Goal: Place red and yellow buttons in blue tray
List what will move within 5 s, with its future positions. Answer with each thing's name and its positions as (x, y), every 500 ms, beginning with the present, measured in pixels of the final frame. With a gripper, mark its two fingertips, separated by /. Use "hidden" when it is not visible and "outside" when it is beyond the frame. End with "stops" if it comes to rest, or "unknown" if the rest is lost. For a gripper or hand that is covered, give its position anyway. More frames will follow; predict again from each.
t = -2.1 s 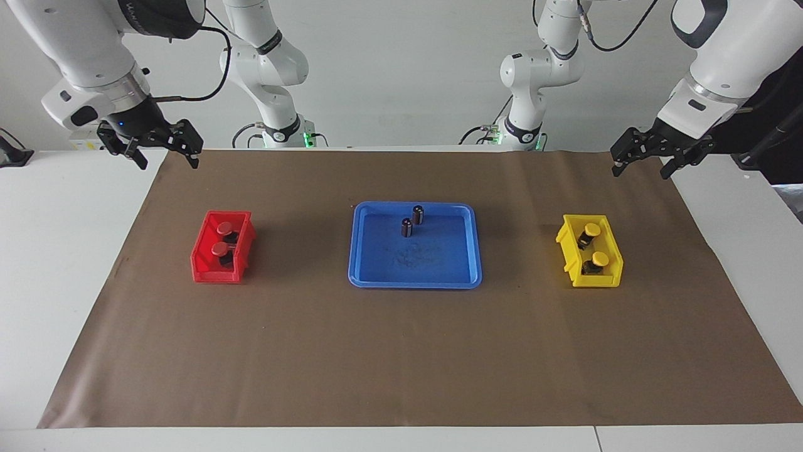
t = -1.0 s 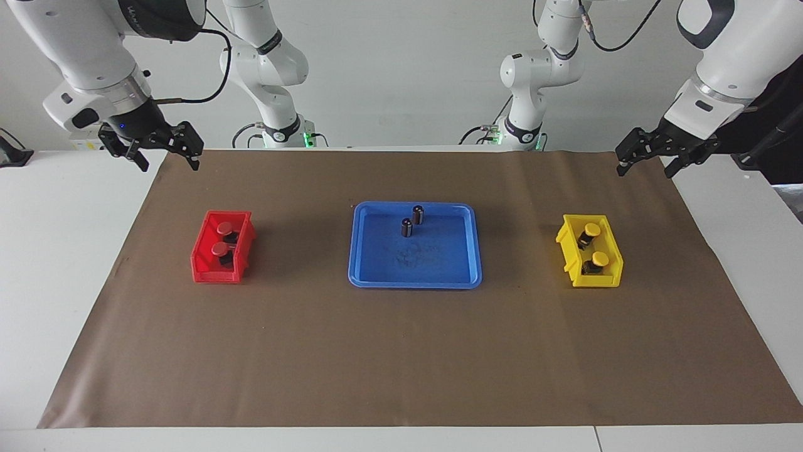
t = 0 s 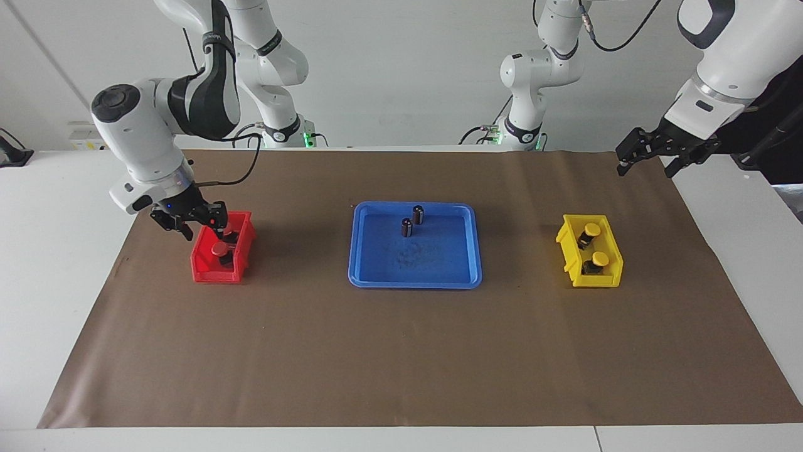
red push button: (222, 254) (222, 254) (222, 254) (222, 254) (220, 251) (231, 248) (297, 246) (393, 251) (407, 253) stops
robot's left gripper: (624, 172)/(668, 173) (624, 172)/(668, 173) (624, 172)/(668, 173) (624, 172)/(668, 173) (624, 172)/(668, 173) (624, 172)/(668, 173) (604, 171)/(649, 174) (596, 225)/(634, 226) (599, 254)/(629, 255) (595, 257)/(623, 258) (587, 261)/(614, 261)
robot's right gripper: (193, 241)/(221, 240) (202, 252)/(228, 251) (204, 253)/(227, 252) (206, 254)/(228, 253) (211, 255)/(228, 254) (204, 246)/(222, 244) (291, 247)/(310, 247) (390, 250)/(407, 251) (398, 252)/(414, 253) (388, 253)/(412, 256) (293, 236)/(334, 240)

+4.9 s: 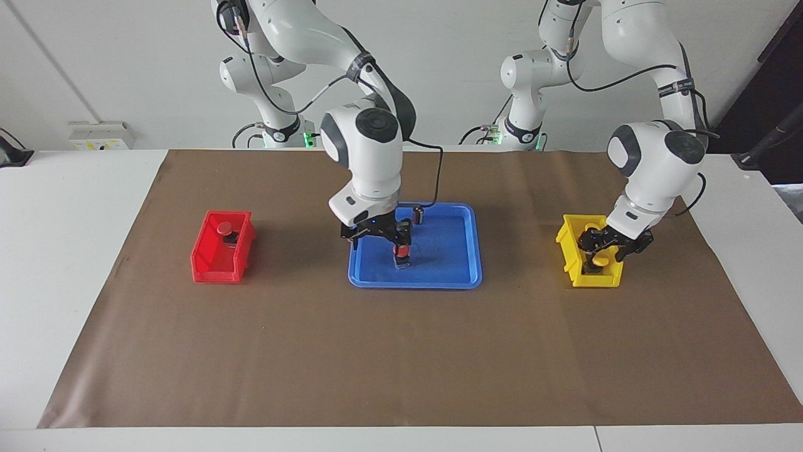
red push button: (227, 232) (227, 232) (227, 232) (227, 232) (227, 232) (226, 231) (220, 228) (229, 226) (319, 247) (366, 257) (369, 256)
yellow push button: (596, 262) (597, 262) (606, 255) (557, 248) (454, 252) (438, 256) stops
robot's left gripper: (589, 260)/(616, 261) (591, 262)/(606, 262) (613, 247)/(629, 247) (536, 251)/(551, 249) (447, 249)/(461, 245) (430, 256)/(446, 252) (460, 246)/(495, 238) (592, 235)/(632, 233) (613, 239)/(649, 239) (596, 240)/(623, 240) (588, 235)/(614, 235)
robot's right gripper: (338, 245)/(377, 249) (219, 216)/(258, 214) (203, 225)/(232, 222) (210, 233)/(234, 231) (215, 235)/(238, 233) (214, 235)/(237, 233) (221, 235)/(234, 233) (215, 223)/(232, 221) (353, 249)/(368, 250) (357, 256)/(371, 256) (361, 254)/(375, 255)

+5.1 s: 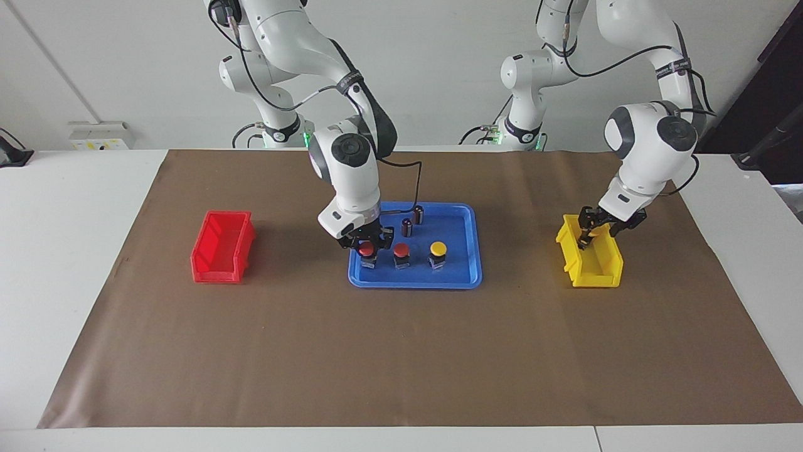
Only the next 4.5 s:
yellow push button: (588, 235) (588, 235) (588, 235) (588, 235) (593, 235) (570, 235) (500, 237) (470, 246) (463, 251) (463, 252)
robot's left gripper: (587, 235)/(612, 235) (583, 236)/(607, 235) (581, 235)/(606, 235) (580, 234)/(604, 234) (587, 234)/(601, 234) (610, 220)/(626, 219) (494, 229)/(510, 227) (460, 247)/(474, 244) (457, 250)/(478, 247) (495, 233)/(529, 224)
robot's right gripper: (361, 254)/(375, 254) (352, 255)/(383, 255) (260, 222)/(299, 227) (141, 164)/(186, 166) (132, 163)/(178, 164) stops

